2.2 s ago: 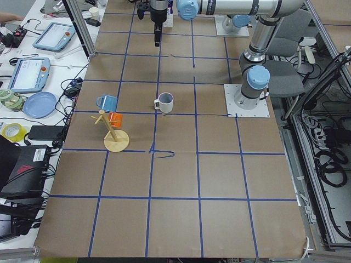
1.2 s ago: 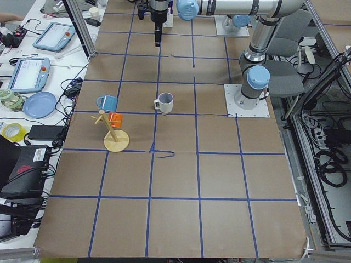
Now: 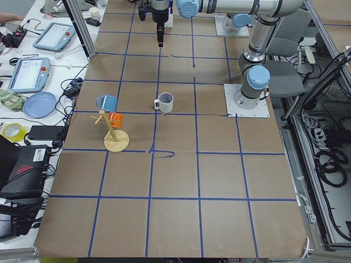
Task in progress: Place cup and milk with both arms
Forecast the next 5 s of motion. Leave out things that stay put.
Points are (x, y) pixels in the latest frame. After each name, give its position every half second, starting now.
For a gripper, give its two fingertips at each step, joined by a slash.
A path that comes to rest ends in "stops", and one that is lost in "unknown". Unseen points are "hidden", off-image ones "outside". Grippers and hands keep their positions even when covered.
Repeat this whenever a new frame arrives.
white mug: (165, 102) (165, 102) (165, 102) (165, 102) (165, 102) (164, 101) (163, 95) (162, 82) (162, 63) (164, 60) (166, 56)
left gripper: (161, 47)/(161, 43) (161, 49)/(161, 45) (163, 64)/(162, 60) (165, 81)/(164, 77) (166, 92)/(165, 88) (166, 98)/(165, 94) (164, 92)/(163, 88) (163, 78)/(162, 75) (163, 60)/(163, 57) (165, 56)/(164, 54) (167, 53)/(166, 50)

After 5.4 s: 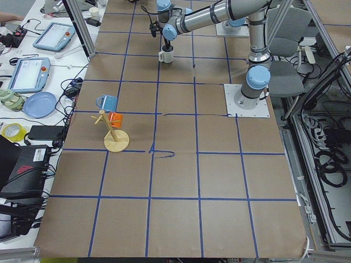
left gripper: (168, 50)/(167, 48) (163, 52)/(163, 49) (158, 54)/(158, 50) (156, 55)/(156, 51) (155, 54)/(156, 50) (155, 54)/(156, 49) (155, 53)/(156, 49) (156, 54)/(156, 49) (156, 53)/(157, 49) stops
right gripper: (167, 11)/(167, 8) (167, 16)/(167, 13) (167, 21)/(167, 18) (168, 24)/(168, 21) (169, 25)/(169, 21) (169, 22)/(169, 18) (169, 11)/(169, 7) outside outside outside outside

